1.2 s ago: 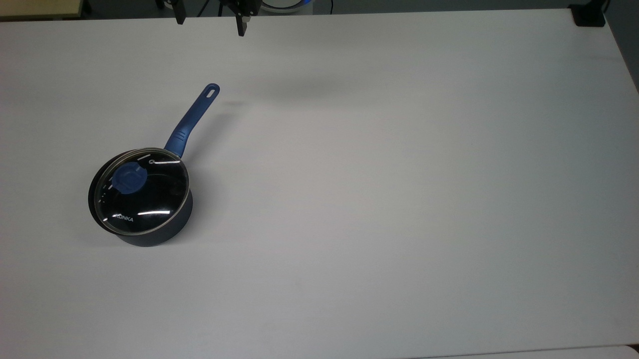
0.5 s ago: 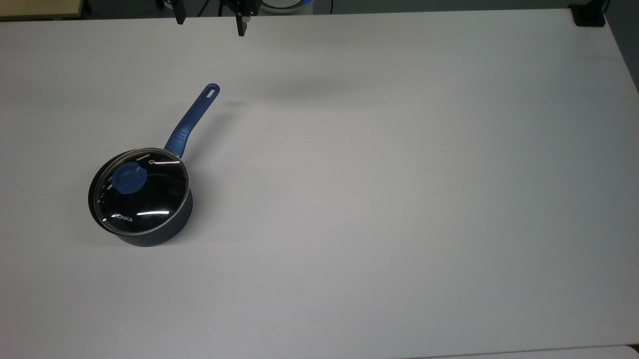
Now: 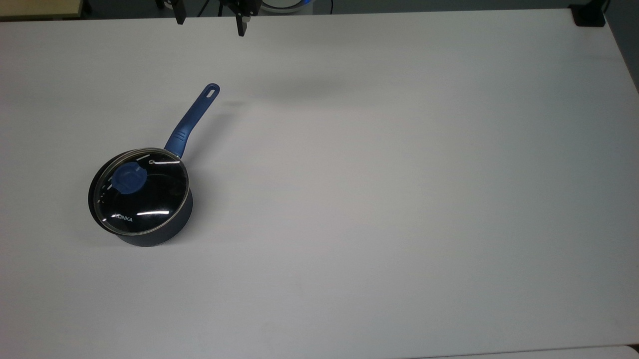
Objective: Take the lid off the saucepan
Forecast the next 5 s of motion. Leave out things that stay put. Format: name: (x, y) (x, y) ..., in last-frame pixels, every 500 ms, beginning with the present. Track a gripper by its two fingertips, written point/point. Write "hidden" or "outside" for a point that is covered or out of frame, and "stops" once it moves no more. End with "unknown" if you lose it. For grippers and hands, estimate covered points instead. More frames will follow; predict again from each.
glass lid with blue knob: (141, 190) (141, 190) (141, 190) (141, 190) (141, 190) (140, 190) (136, 176) (195, 101) (257, 75) (283, 97) (294, 121)
gripper: (185, 26)/(239, 36) (185, 42)/(234, 55) (115, 110)/(143, 136) (110, 166)/(131, 194) (116, 172)/(139, 200) (126, 183)/(146, 205) (120, 179)/(136, 198) (170, 93)/(196, 105) (260, 73)/(285, 77) (285, 107)/(307, 109) (289, 127)/(315, 128)

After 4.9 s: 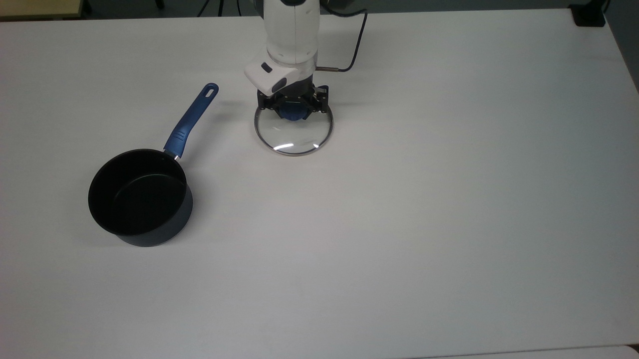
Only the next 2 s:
gripper: (290, 126)/(313, 128) (278, 116)/(320, 124) (240, 55)/(290, 69) (184, 41)/(239, 49) (179, 30)/(235, 36)

